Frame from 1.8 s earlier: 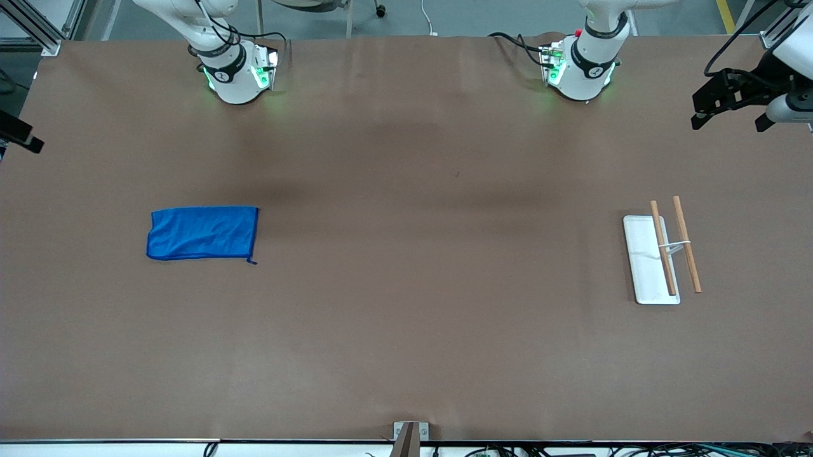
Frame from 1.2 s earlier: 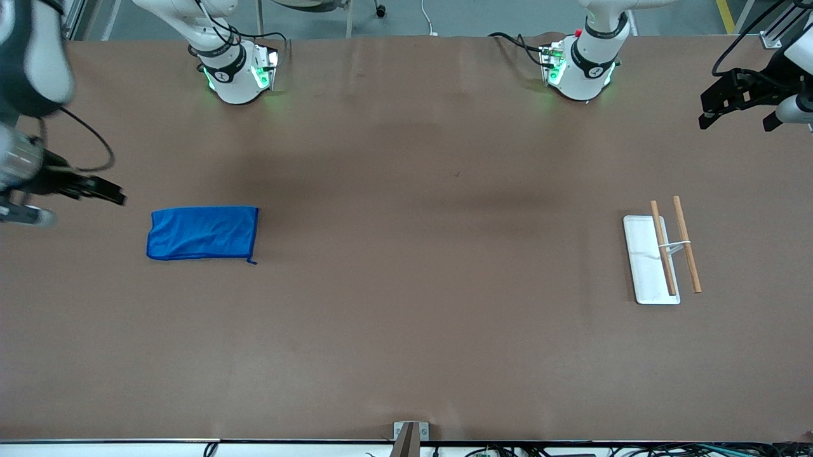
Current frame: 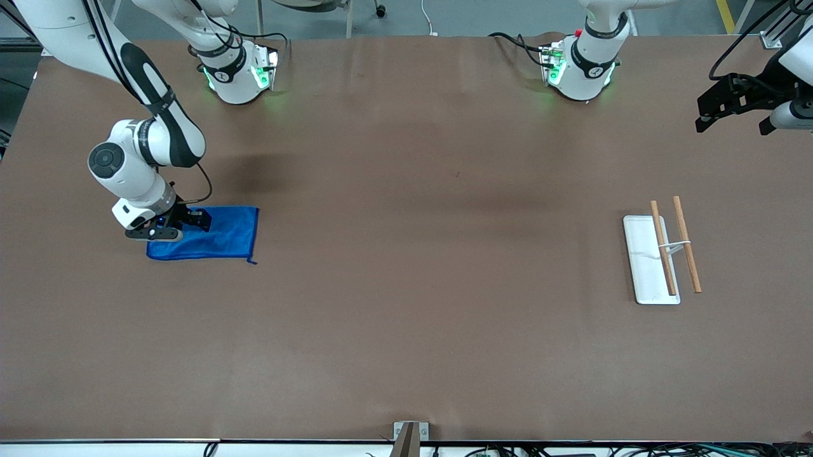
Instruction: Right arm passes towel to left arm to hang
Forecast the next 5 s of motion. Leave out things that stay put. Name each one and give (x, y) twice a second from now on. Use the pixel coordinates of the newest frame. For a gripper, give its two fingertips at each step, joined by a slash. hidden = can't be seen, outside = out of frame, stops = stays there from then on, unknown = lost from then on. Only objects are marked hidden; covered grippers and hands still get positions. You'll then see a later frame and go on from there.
blue towel: (203, 234) (202, 233) (188, 228) (199, 224) (280, 221) (360, 218) (413, 195) (439, 186) (440, 188) (445, 193) (452, 199)
robot's left gripper: (700, 128)/(758, 131) (700, 128)/(758, 131) (701, 128)/(759, 131) (694, 130)/(750, 135) (617, 170)/(648, 185) (553, 199)/(561, 210) (490, 202)/(486, 204) (462, 204)/(450, 198) (460, 205)/(447, 196) (466, 210)/(457, 204) (474, 214)/(473, 214)
robot's right gripper: (178, 227)/(204, 228) (185, 228)/(201, 229) (190, 220)/(192, 220) (174, 218)/(177, 218) (269, 224)/(271, 224) (352, 211)/(353, 211) (400, 185)/(401, 185) (429, 176)/(430, 177) stops

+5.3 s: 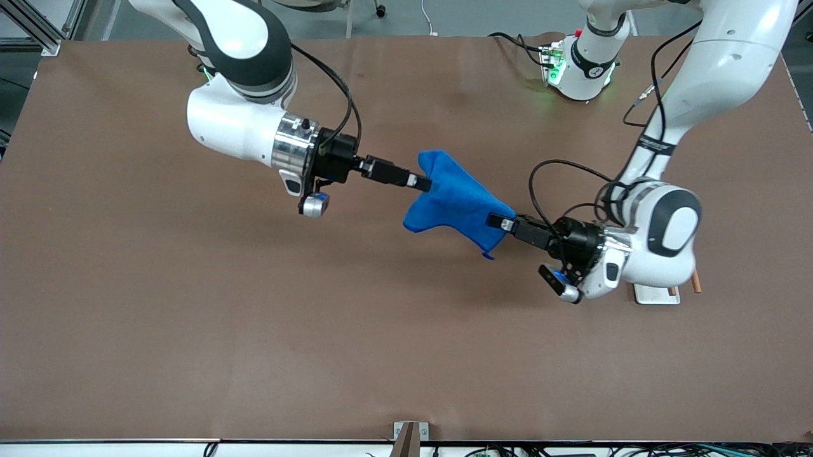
blue towel: (456, 203) (534, 239) (578, 244) (641, 250) (647, 243) (619, 231) (651, 236) (678, 243) (691, 245) (661, 250) (661, 250)
robot's left gripper: (487, 217)/(486, 216) (535, 229)/(535, 229) (597, 236)/(598, 236) (657, 239)/(658, 239) (678, 228)/(679, 228) (651, 217)/(652, 216) (686, 225)/(687, 224) (722, 238)/(723, 237) (745, 243)/(747, 242) (738, 247)/(756, 238) (756, 261)/(798, 243)
robot's right gripper: (428, 184)/(431, 185) (355, 219)/(367, 223) (236, 240)/(260, 245) (102, 222)/(138, 231) (4, 150)/(49, 162) outside/(25, 160) outside/(16, 153) outside/(27, 156) stops

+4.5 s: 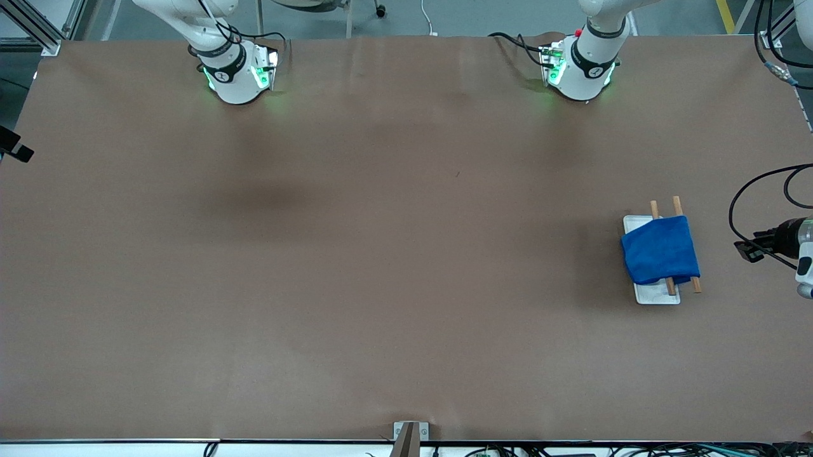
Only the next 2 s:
robot's left gripper: (739, 247)/(755, 238) (755, 261)/(797, 242) (740, 234)/(793, 220) (734, 178)/(793, 173) (687, 148)/(746, 148)

